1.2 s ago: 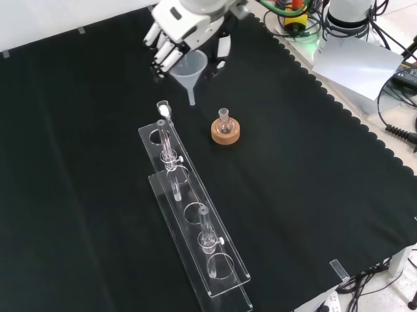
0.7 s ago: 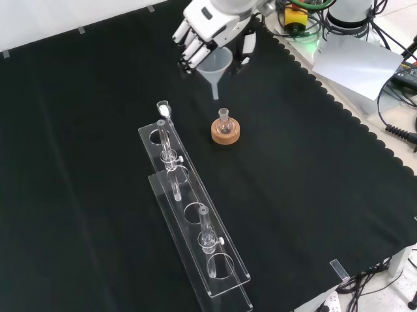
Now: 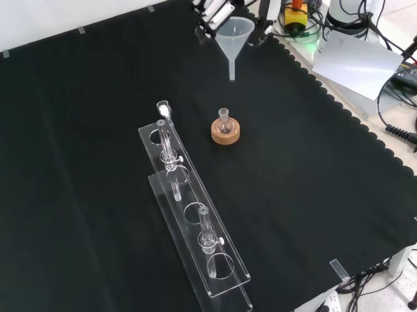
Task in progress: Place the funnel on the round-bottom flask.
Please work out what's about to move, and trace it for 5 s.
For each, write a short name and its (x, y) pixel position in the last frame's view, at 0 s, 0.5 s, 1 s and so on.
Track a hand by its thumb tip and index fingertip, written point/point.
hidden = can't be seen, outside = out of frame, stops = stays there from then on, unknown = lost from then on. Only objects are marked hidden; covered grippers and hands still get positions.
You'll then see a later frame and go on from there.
translucent plastic funnel: (233, 40) (221, 45) (214, 59) (224, 71) (231, 80) (229, 81) (226, 82) (224, 83) (221, 85) (221, 87) (221, 89)
white five-fingered robot hand: (254, 43)/(205, 40) (242, 51)/(193, 47) (235, 64)/(186, 66) (245, 76)/(198, 79) (252, 85)/(207, 89) (250, 86)/(204, 90) (246, 86)/(202, 89) (244, 88)/(199, 91) (241, 90)/(197, 92) (241, 91)/(197, 94) (241, 93)/(198, 96)

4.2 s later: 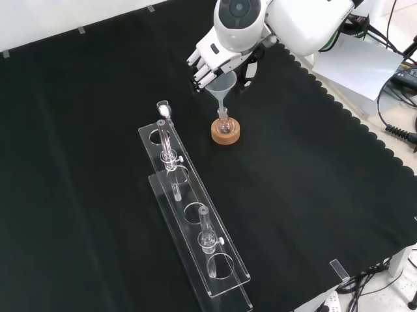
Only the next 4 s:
translucent plastic funnel: (220, 86) (221, 88) (222, 90) (222, 91) (223, 92) (223, 92) (224, 93) (219, 99) (218, 99)
white five-fingered robot hand: (240, 90)/(196, 93) (241, 92)/(197, 95) (241, 94)/(198, 97) (242, 96)/(199, 99) (242, 97)/(199, 100) (243, 97)/(200, 100) (243, 97)/(200, 101) (242, 99)/(196, 104) (248, 98)/(196, 101)

